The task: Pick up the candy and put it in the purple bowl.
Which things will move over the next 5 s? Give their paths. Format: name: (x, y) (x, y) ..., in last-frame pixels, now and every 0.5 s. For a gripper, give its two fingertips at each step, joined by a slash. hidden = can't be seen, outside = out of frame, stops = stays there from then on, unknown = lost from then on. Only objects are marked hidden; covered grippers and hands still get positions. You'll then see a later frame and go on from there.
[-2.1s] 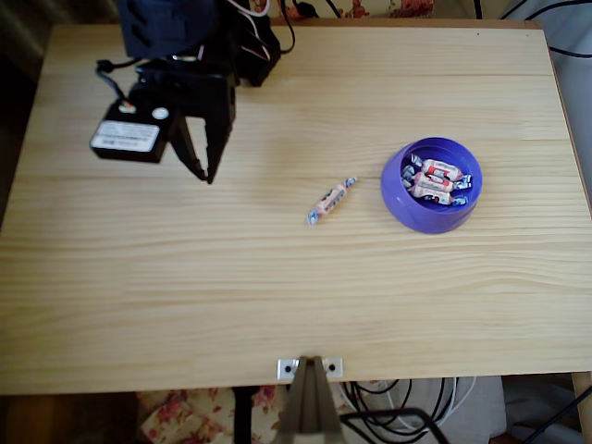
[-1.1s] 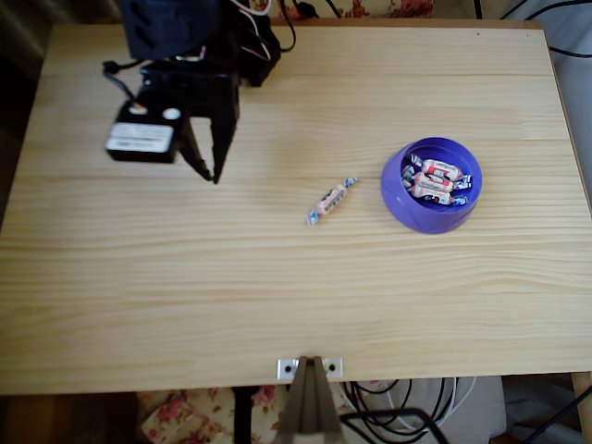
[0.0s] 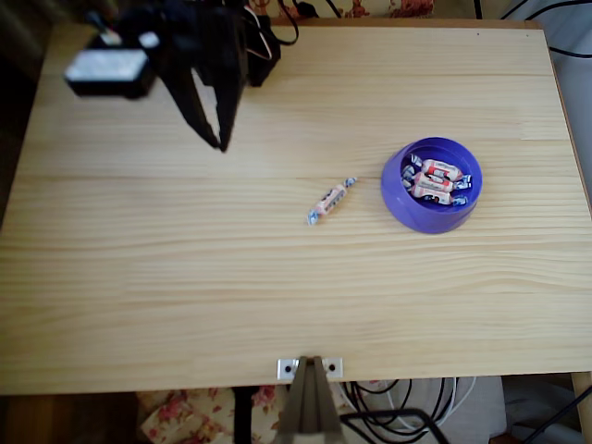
wrapped candy: (331, 200) (331, 200) (331, 200) (331, 200) (331, 200) (331, 200) (331, 200) (331, 200) (333, 201) (343, 203) (359, 176)
gripper: (224, 151)/(224, 151) (254, 123)/(254, 123) (281, 97)/(281, 97) (304, 119)/(304, 119) (332, 132)/(332, 132) (333, 154)/(329, 150) (337, 182)/(320, 165) (351, 195)/(335, 180) (344, 207)/(329, 191) (345, 213)/(338, 206) (327, 193)/(320, 186)

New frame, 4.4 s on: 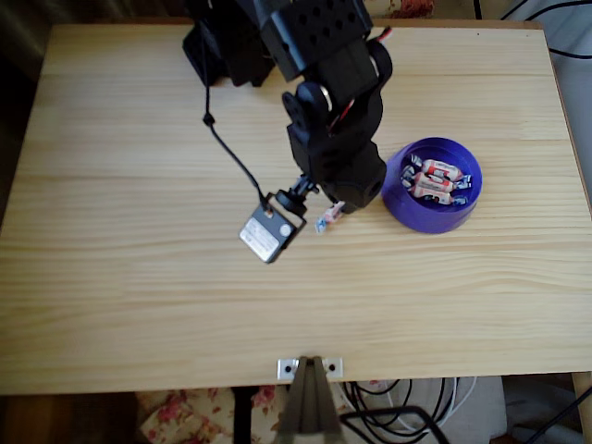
wrapped candy: (339, 208) (356, 181) (373, 154) (386, 132) hidden hidden (454, 183) (457, 182) stops
gripper: (346, 213)/(339, 206) (329, 199)/(322, 192) (352, 155)/(342, 152) (401, 135)/(388, 138) (442, 158)/(429, 162) (455, 152)/(443, 157) (464, 151)/(444, 158) (462, 150)/(456, 152) (393, 165)/(393, 165) (239, 187)/(238, 187) (216, 178)/(216, 178)

